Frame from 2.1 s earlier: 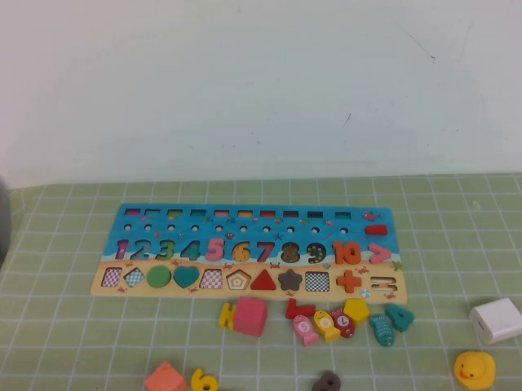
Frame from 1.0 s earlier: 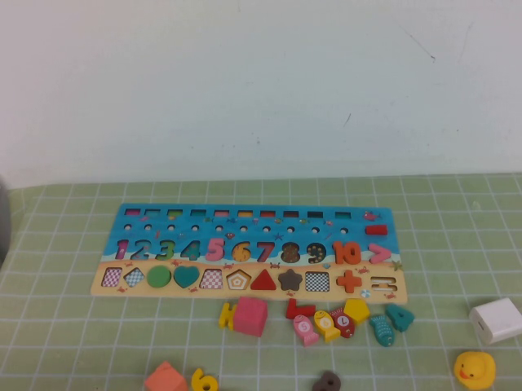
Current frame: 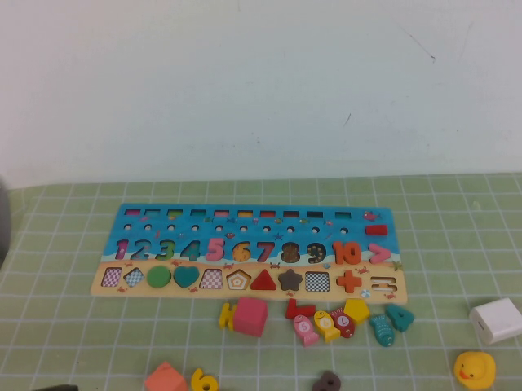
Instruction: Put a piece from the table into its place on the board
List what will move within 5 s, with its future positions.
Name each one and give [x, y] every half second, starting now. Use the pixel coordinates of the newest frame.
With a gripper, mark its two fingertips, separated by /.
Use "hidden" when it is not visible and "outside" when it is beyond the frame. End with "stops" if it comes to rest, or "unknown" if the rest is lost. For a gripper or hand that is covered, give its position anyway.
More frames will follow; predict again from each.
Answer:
yellow number 6 piece: [204, 382] [204, 382] [204, 382] [204, 382] [204, 382] [204, 382] [206, 382] [207, 383] [209, 383] [211, 371] [211, 296]
robot's left gripper: outside outside outside [214, 387]/[214, 387] [206, 378]/[208, 378] [191, 382]/[226, 375] outside/[222, 385] outside/[222, 389] outside/[228, 385] outside/[220, 386] [204, 299]/[225, 304]

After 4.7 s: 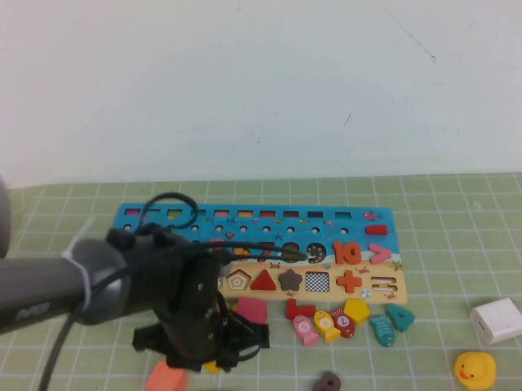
yellow number 6 piece: [211, 362] [211, 252] [226, 251] [237, 252] [238, 252] [239, 252] stops
robot's left gripper: [202, 368]/[224, 366] [200, 254]/[221, 258] [220, 248]/[239, 251] [234, 252]/[251, 256] [231, 255]/[247, 259] [233, 252]/[249, 257] [229, 252]/[249, 258] [232, 224]/[251, 230] [237, 182]/[237, 182] [225, 213]/[225, 213] [134, 297]/[134, 297]

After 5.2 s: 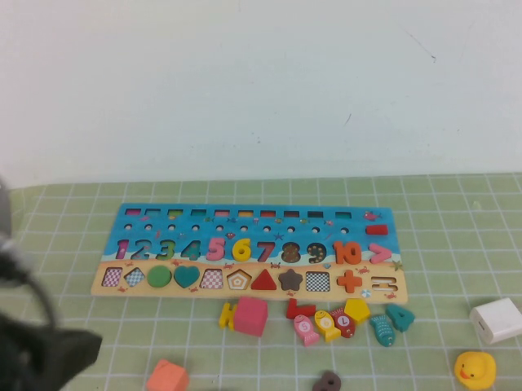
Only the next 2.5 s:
robot's left gripper: [95, 350]/[95, 350] [34, 386]/[34, 387] [8, 361]/[8, 361] outside outside outside

